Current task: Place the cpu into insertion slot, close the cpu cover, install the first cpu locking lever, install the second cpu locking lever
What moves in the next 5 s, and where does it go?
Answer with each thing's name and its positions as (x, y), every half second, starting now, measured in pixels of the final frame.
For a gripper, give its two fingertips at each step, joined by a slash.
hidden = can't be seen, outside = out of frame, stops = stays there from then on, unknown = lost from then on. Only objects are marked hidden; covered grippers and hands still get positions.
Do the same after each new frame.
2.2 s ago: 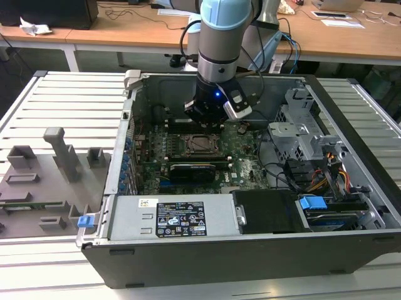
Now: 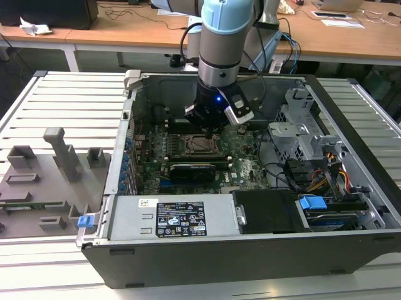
gripper: (209, 137)/(209, 137) (209, 135)/(209, 135) (210, 133)/(209, 133) (210, 136)/(210, 136) (211, 135)/(211, 135) (211, 134)/(211, 134) (211, 139)/(211, 139) (212, 143)/(212, 143) (212, 145)/(212, 145) (212, 147)/(212, 147) (213, 149)/(212, 149)

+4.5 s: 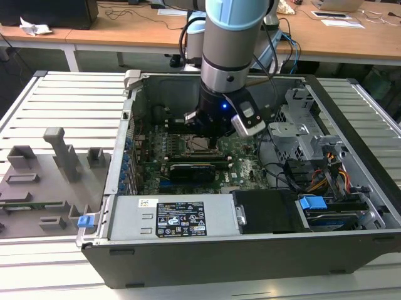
gripper: (212, 147)/(212, 147) (213, 149)/(212, 149) (206, 149)/(206, 149) (201, 150)/(201, 150) (200, 150)/(200, 150) (199, 150)/(199, 150) (198, 150)/(197, 150) (197, 151)/(197, 151) (197, 151)/(196, 151) (197, 151)/(196, 151) (197, 147)/(197, 147)

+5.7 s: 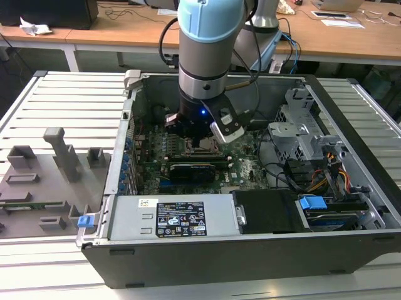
gripper: (196, 146)/(196, 146) (194, 148)/(194, 148) (193, 149)/(193, 149) (192, 150)/(192, 150) (191, 149)/(191, 149) (190, 150)/(190, 150) (189, 153)/(189, 153) (188, 154)/(188, 154) stops

